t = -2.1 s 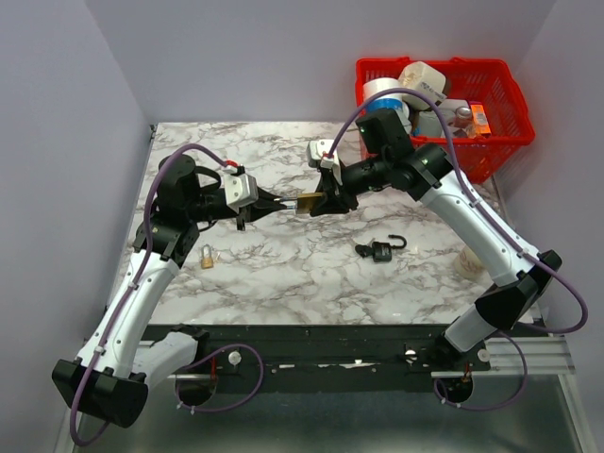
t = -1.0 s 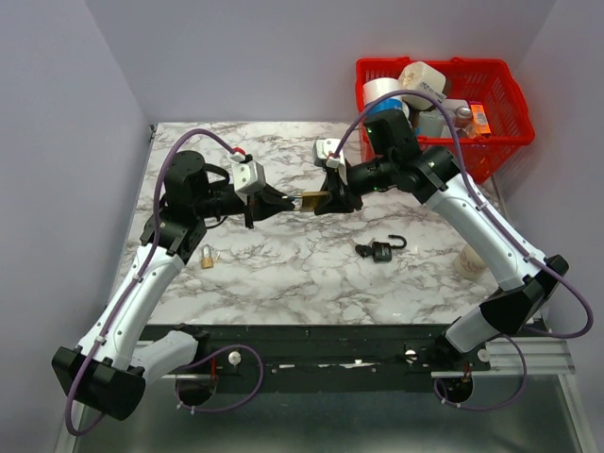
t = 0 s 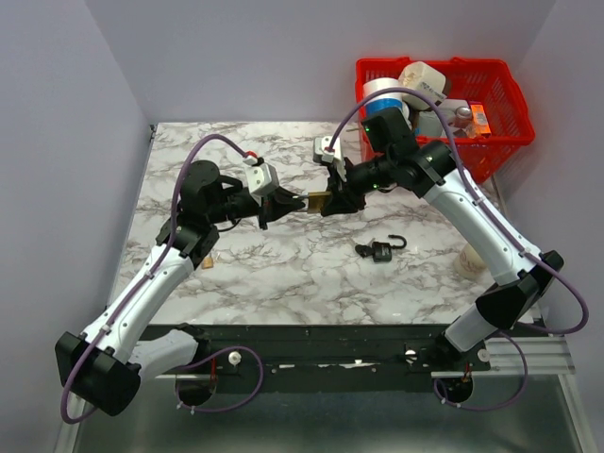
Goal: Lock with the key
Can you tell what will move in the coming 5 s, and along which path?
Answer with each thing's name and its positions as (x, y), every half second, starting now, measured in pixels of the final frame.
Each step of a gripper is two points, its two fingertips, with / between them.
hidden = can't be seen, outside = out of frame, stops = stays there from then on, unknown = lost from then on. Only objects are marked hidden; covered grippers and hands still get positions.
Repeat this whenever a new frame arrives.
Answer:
large brass padlock: (312, 201) (301, 199) (294, 161) (280, 155) (277, 151) (274, 156) (274, 158) hidden (270, 175) stops
robot's left gripper: (310, 204)/(310, 204) (295, 189)/(299, 200) (255, 152)/(277, 165) (267, 157)/(280, 143) (273, 167)/(284, 148) (276, 167)/(285, 148) (280, 165)/(287, 149) (273, 175)/(282, 159) (273, 177)/(281, 162) stops
robot's right gripper: (317, 212)/(317, 206) (308, 211)/(308, 205) (301, 176)/(304, 171) (286, 166)/(290, 162) (279, 167)/(283, 163) (275, 170)/(279, 167) (274, 172)/(278, 168) (277, 173)/(291, 155) (286, 188)/(292, 176) (282, 188)/(287, 180) (279, 191)/(283, 183)

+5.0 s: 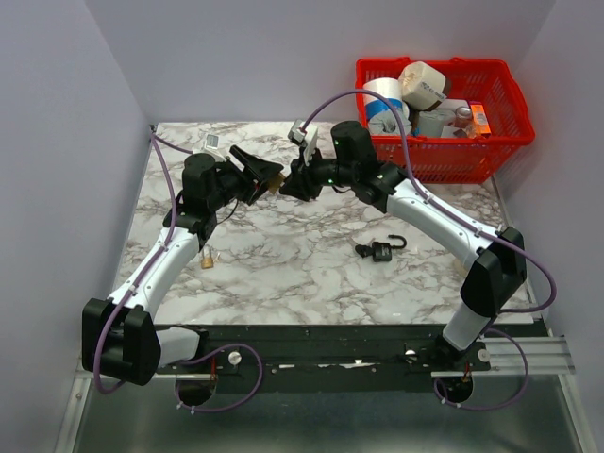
large brass padlock: (268, 176) (268, 176) (266, 176) (266, 176) (265, 174) (246, 168) (239, 219) (238, 251) stops
small silver key: (281, 188) (281, 188) (280, 188) (279, 188) (279, 186) (281, 200) (290, 207) (288, 217) (283, 226) stops
robot's left gripper: (272, 181)/(281, 165) (271, 181)/(280, 165) (271, 181)/(279, 165) (271, 181)/(279, 165) (270, 179)/(278, 162) (252, 171)/(260, 152) (236, 226)/(254, 215) (231, 260)/(253, 254) stops
robot's right gripper: (279, 191)/(283, 183) (280, 189)/(285, 181) (281, 191)/(288, 182) (279, 191)/(283, 184) (280, 189)/(280, 189) (281, 200)/(281, 200) (295, 213)/(295, 213) (291, 223)/(291, 223) (285, 234)/(285, 234) stops

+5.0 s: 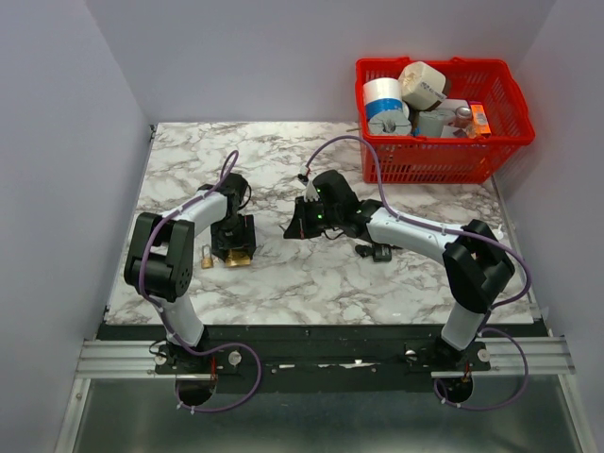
small silver key: (283, 228) (283, 228) (283, 228) (288, 202) (282, 198) (282, 200) (282, 201) (272, 235) (261, 259) stops
robot's left gripper: (228, 260)/(251, 257) (225, 262)/(251, 258) (226, 257)/(253, 252) (250, 183)/(267, 173) (275, 194)/(282, 187) (284, 194)/(285, 193) (285, 195)/(285, 195) (273, 232)/(273, 232) (261, 255)/(261, 255) (258, 259)/(260, 259) (252, 256)/(270, 253)
robot's right gripper: (285, 236)/(285, 236) (285, 236)/(285, 236) (286, 235)/(286, 235) (289, 206)/(289, 206) (283, 203)/(283, 203) (282, 204)/(282, 204) (283, 204)/(284, 204) (288, 230)/(312, 213) (300, 243)/(322, 224) stops

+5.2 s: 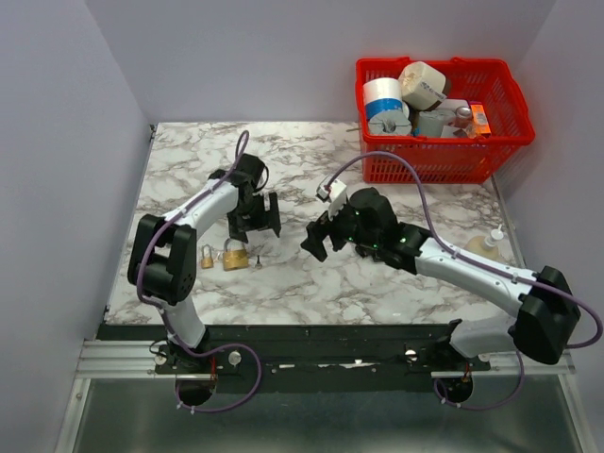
black padlock: (387, 249) (387, 249) (387, 249) (387, 249) (386, 249) (385, 245) (363, 242) (340, 241) (332, 243) (330, 240) (319, 229)
black-headed keys: (363, 250) (363, 250) (363, 250) (363, 250) (362, 249) (362, 246) (340, 243) (320, 242) hidden hidden (287, 239)
robot's left gripper: (250, 241)/(278, 236) (247, 185)/(276, 188) (257, 174)/(281, 183) (258, 174)/(281, 187) (253, 176)/(277, 186) (249, 173)/(273, 180) (270, 192)/(281, 224) (321, 226)/(313, 258) (329, 240)/(322, 262) (328, 247)/(324, 258) (316, 231)/(315, 243)
robot's right gripper: (302, 243)/(322, 220) (350, 259)/(361, 228) (385, 272)/(388, 242) (383, 263)/(382, 236) (382, 263)/(381, 242) (380, 260)/(380, 244) (357, 247)/(355, 234) (333, 255)/(330, 245) (327, 258)/(323, 249) (326, 260)/(321, 251) (331, 244)/(324, 226)

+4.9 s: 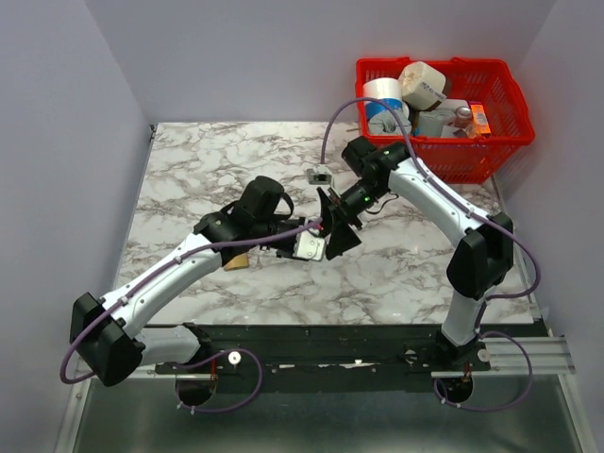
black padlock: (324, 232) (318, 214) (321, 188) (321, 188) (322, 186) (321, 195) (322, 202) (317, 205) (314, 195) (305, 135) (305, 119)
black-headed keys: hidden (289, 229) (293, 211) (294, 211) (295, 209) (290, 207) (293, 221) (293, 222) (295, 222) (300, 180) (299, 163)
robot's left gripper: (323, 241)/(320, 253) (309, 192)/(312, 203) (311, 180)/(314, 192) (312, 181)/(315, 192) (312, 179)/(315, 190) (297, 176)/(304, 212) (308, 179)/(312, 208) (318, 204)/(318, 212) (311, 193)/(313, 200) (299, 134)/(303, 138) (300, 118)/(303, 120)
robot's right gripper: (327, 256)/(319, 239) (345, 229)/(342, 206) (337, 208)/(339, 186) (339, 198)/(340, 187) (339, 197)/(339, 197) (343, 195)/(343, 195) (339, 202)/(339, 202) (335, 205)/(335, 205) (332, 208)/(332, 179) (333, 179)/(342, 158) (318, 155)/(320, 136)

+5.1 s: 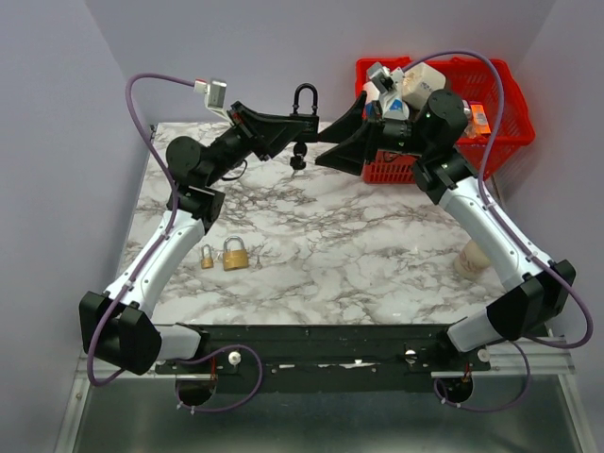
black padlock: (305, 116) (312, 120) (310, 115) (307, 108) (304, 103) (308, 112) (310, 121) (312, 125) (312, 127) (312, 146) (311, 161)
black-headed keys: (298, 160) (305, 164) (307, 164) (307, 161) (305, 156) (306, 165) (305, 171) (305, 173) (305, 176) (309, 191) (312, 204)
robot's left gripper: (301, 117)/(304, 120) (307, 120)/(309, 123) (307, 118)/(309, 121) (303, 109)/(306, 112) (300, 104)/(303, 107) (304, 114)/(306, 118) (306, 123)/(308, 127) (307, 126)/(309, 130) (308, 130)/(310, 134) (301, 125)/(309, 143) (267, 131)/(283, 164)
robot's right gripper: (316, 158)/(316, 137) (311, 159)/(309, 141) (301, 159)/(299, 148) (298, 149)/(297, 145) (297, 143)/(295, 135) (301, 152)/(300, 137) (300, 147)/(300, 138) (300, 154)/(299, 146) (301, 157)/(300, 149) (302, 169)/(301, 161) (312, 201)/(310, 194)

